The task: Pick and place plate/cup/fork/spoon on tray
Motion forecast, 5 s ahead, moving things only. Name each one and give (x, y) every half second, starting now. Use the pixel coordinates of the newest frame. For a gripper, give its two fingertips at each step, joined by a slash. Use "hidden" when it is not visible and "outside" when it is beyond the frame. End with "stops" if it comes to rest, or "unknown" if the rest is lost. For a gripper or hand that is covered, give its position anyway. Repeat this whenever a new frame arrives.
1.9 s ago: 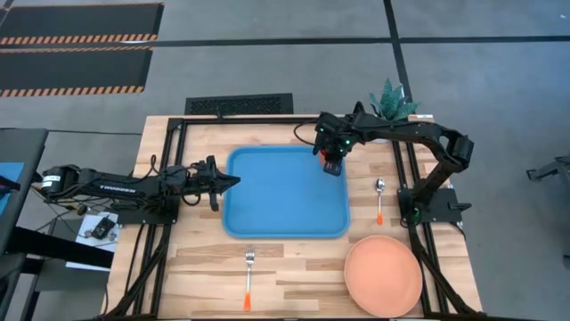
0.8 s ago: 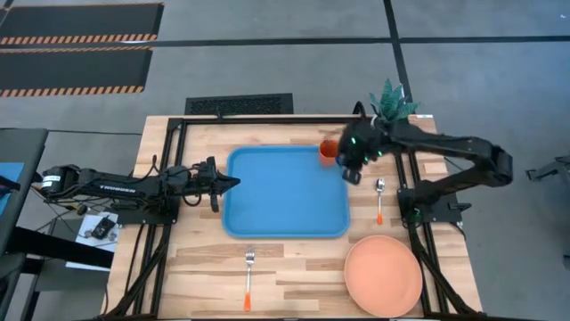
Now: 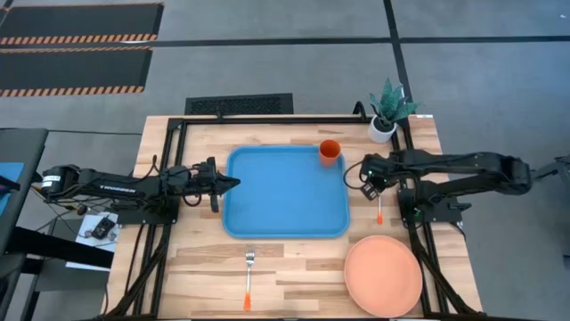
spoon with orange handle: (380, 201) (380, 201) (380, 201) (378, 199) (379, 200) (365, 189) (335, 186) (296, 188) (257, 191) (237, 192) (235, 190)
robot's left gripper: (241, 181)/(241, 181) (241, 181)/(241, 181) (241, 181)/(241, 181) (241, 181)/(241, 181) (241, 181)/(241, 181) (241, 190)/(241, 190) (241, 192)/(241, 193) (236, 183)/(236, 183) (223, 174)/(223, 174) stops
robot's right gripper: (374, 184)/(378, 180) (375, 182)/(385, 176) (379, 184)/(386, 180) (380, 186)/(383, 184) (379, 181)/(379, 181) (372, 162)/(372, 162) (343, 169)/(343, 169) (293, 169)/(293, 169) (251, 164)/(251, 164) (234, 168)/(234, 168) (234, 166)/(234, 166)

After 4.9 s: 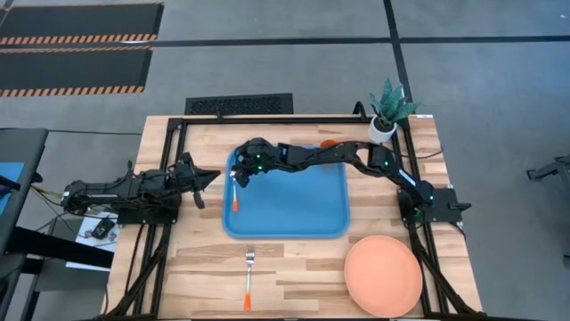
spoon with orange handle: (234, 190) (236, 190) (239, 189) (241, 186) (245, 185) stops
robot's right gripper: (233, 167)/(233, 167) (236, 167)/(236, 167) (239, 166)/(239, 166) (242, 163)/(242, 162) (245, 163)/(245, 163) (247, 165)/(248, 164) (245, 165)/(248, 162) (240, 165)/(242, 163) (248, 171)/(248, 171) (262, 188)/(262, 188) (288, 192)/(289, 192)

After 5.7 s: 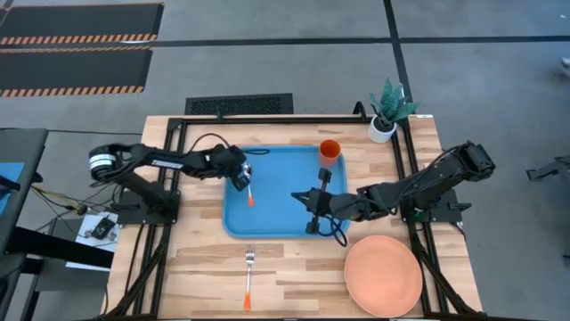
peach plate: (383, 276) (383, 276) (383, 276) (383, 276) (383, 276) (383, 276) (382, 271) (379, 262) (372, 250) (341, 233) (294, 207)
robot's left gripper: (242, 167)/(242, 167) (244, 164)/(244, 164) (247, 168)/(247, 168) (240, 184)/(240, 184) stops
robot's right gripper: (292, 194)/(292, 194) (292, 195)/(292, 194) (284, 209)/(284, 208) (283, 229)/(283, 229) (319, 248)/(319, 248) (347, 276)/(348, 274) (345, 285)/(350, 275) (347, 279)/(350, 274) (357, 282)/(357, 281) (334, 267)/(334, 266) (298, 239)/(298, 238)

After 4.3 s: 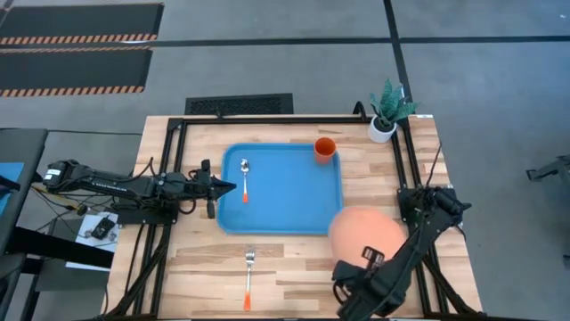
peach plate: (368, 243) (300, 217) (285, 192) (286, 188) (286, 184) stops
robot's left gripper: (236, 186)/(236, 186) (236, 186)/(236, 186) (236, 186)/(237, 186) (236, 186)/(237, 186) (236, 186)/(237, 186) (236, 186)/(237, 186) (236, 186)/(236, 186) (236, 186)/(236, 186) (237, 192)/(237, 192) (236, 208)/(236, 208) (241, 215)/(241, 215)
robot's right gripper: (355, 277)/(355, 276) (303, 253)/(303, 252) (293, 224)/(293, 224) (292, 215)/(292, 214) (293, 215)/(293, 215) (292, 211)/(292, 210) (292, 213)/(291, 209) (295, 214)/(293, 204) (294, 217)/(294, 216) (287, 228)/(287, 228) (297, 224)/(297, 222)

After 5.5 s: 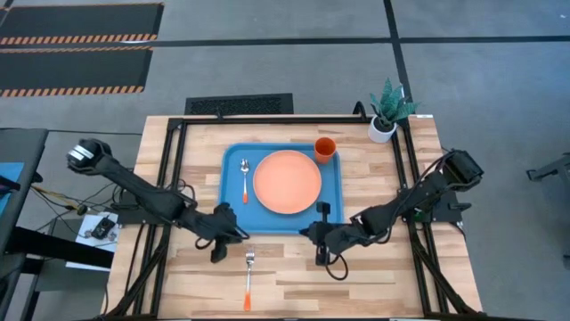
fork with orange handle: (248, 279) (248, 279) (248, 279) (248, 279) (248, 279) (248, 277) (227, 272) (219, 270) stops
robot's left gripper: (242, 239)/(242, 241) (241, 262)/(244, 268) (242, 264)/(247, 271) (245, 268)/(250, 274) (250, 266)/(255, 272) (245, 266)/(250, 272) (228, 264)/(230, 268) (223, 264)/(223, 264) (226, 260)/(229, 266) stops

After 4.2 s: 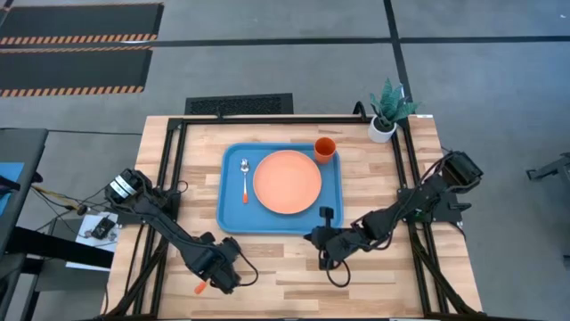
fork with orange handle: (219, 270) (219, 270) (219, 270) (219, 270) (219, 270) (218, 269) (217, 257) (226, 213) (232, 181) stops
robot's left gripper: (223, 260)/(227, 265) (223, 263)/(226, 268) (223, 265)/(225, 268) (222, 264)/(223, 265) (224, 263)/(226, 268) (225, 264)/(225, 265) (224, 266)/(225, 266) (232, 201)/(232, 201) (235, 175)/(235, 175) stops

